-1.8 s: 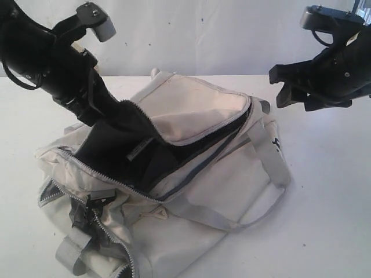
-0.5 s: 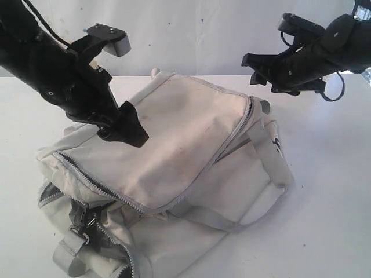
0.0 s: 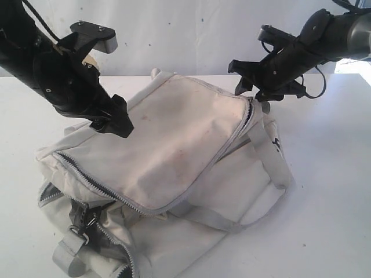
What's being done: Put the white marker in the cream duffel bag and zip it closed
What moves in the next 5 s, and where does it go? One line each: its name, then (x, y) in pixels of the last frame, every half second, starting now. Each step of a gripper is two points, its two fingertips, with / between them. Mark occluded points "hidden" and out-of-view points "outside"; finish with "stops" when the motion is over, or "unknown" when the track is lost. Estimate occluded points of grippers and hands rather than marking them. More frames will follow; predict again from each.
robot's left gripper: (100, 116)/(134, 134) (99, 116)/(134, 134) (100, 115)/(135, 131) (100, 115)/(135, 131) (99, 115)/(135, 131) (100, 110)/(140, 118) stops
robot's right gripper: (236, 92)/(255, 99) (249, 89)/(249, 89) (250, 95)/(263, 99) (239, 98)/(252, 105) (243, 102)/(244, 102) (255, 73)/(255, 73) (242, 96)/(261, 103) (231, 103)/(250, 114) (243, 107)/(246, 108) (242, 99)/(250, 103) (241, 90)/(256, 98)

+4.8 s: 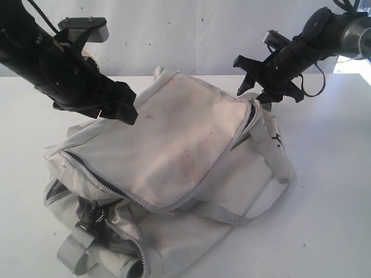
robot's left gripper: (99, 113)/(139, 120) (100, 111)/(140, 118) (100, 111)/(140, 118) (100, 110)/(140, 117) (100, 109)/(140, 116) (100, 110)/(141, 114) (87, 137)/(128, 143) (34, 142)/(91, 146) (60, 180)/(116, 174) (66, 188)/(118, 181) (91, 183)/(93, 182)
robot's right gripper: (238, 92)/(256, 102) (239, 107)/(251, 114) (248, 80)/(250, 81) (255, 87)/(257, 87) (267, 85)/(270, 86) (271, 103)/(274, 103) (262, 135)/(264, 135) (260, 138)/(260, 138) (244, 117)/(255, 120) (233, 95)/(261, 93) (239, 112)/(241, 112)

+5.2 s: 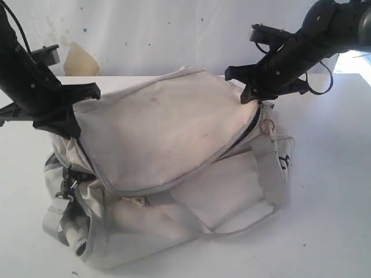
cream duffel bag: (166, 163) (170, 161) (174, 158) stops
robot's left gripper: (77, 141)/(80, 140) (97, 92)/(99, 91) (74, 93)/(104, 86) (115, 81)/(147, 83) (184, 120)/(216, 137) (238, 144)/(281, 162) (250, 166)/(295, 170) (256, 184)/(299, 176) (256, 191)/(297, 183) (254, 178)/(292, 166) (256, 182)/(285, 172)
robot's right gripper: (242, 102)/(245, 102) (249, 119)/(251, 120) (233, 126)/(259, 132) (262, 109)/(295, 120) (271, 105)/(301, 119) (273, 98)/(300, 112) (274, 98)/(301, 113) (275, 96)/(302, 112) stops

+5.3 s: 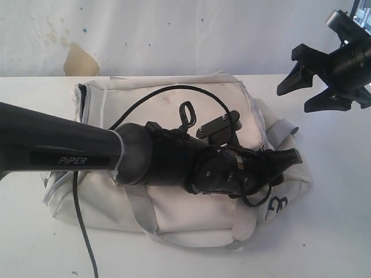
robot's left gripper: (260, 183)/(289, 173) (263, 185)/(281, 181) (255, 190)/(255, 190) (247, 176)/(285, 171) (252, 189)/(295, 180) (261, 181)/(303, 172) (251, 193)/(294, 186) (256, 176)/(294, 167) (258, 180)/(285, 174) (259, 179)/(279, 176) (251, 179)/(272, 180)
robot's right gripper: (277, 92)/(303, 108) (279, 95)/(301, 108) (263, 112)/(283, 125) (250, 121)/(275, 136) (250, 120)/(276, 135) (250, 124)/(275, 139) (251, 122)/(277, 136) (251, 121)/(277, 136) (252, 121)/(278, 136) (254, 120)/(277, 133) (244, 124)/(266, 137)

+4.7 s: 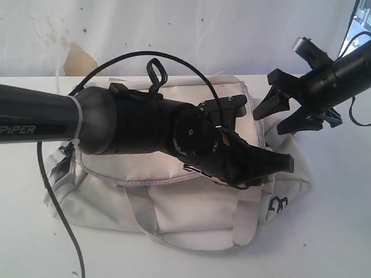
robot's left gripper: (253, 178)/(274, 178) (250, 180)/(271, 181) (238, 193)/(238, 193) (239, 179)/(280, 183) (250, 177)/(287, 175) (249, 181)/(285, 179) (247, 188)/(281, 185) (255, 186)/(273, 184) (244, 189)/(263, 190) (209, 190)/(228, 197) (176, 195)/(193, 204)
robot's right gripper: (254, 119)/(277, 132) (247, 134)/(256, 139) (259, 126)/(261, 127) (255, 127)/(256, 129) (255, 127)/(256, 129) (254, 127)/(256, 129) (255, 127)/(256, 129) (255, 127)/(256, 128) stops

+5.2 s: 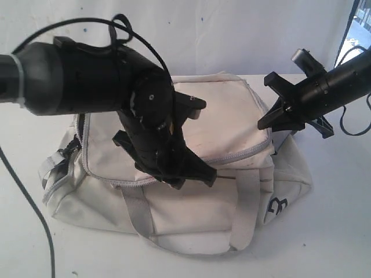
robot's left gripper: (166, 179)/(184, 188) (112, 172)/(129, 180) (51, 163)/(69, 169) (59, 167)/(59, 167) (68, 165)/(87, 171) (70, 181)/(96, 189) (104, 172)/(129, 184) (106, 191)/(134, 197) (114, 188)/(141, 193) (125, 192)/(132, 193) (125, 183)/(126, 183)
robot's right gripper: (260, 127)/(262, 129) (260, 125)/(262, 126) (259, 122)/(260, 124) (268, 119)/(269, 121) (257, 111)/(280, 128) (262, 95)/(287, 111) (239, 107)/(263, 113) (233, 97)/(258, 99) (234, 94)/(259, 96) (235, 94)/(258, 96) (217, 107)/(235, 101)

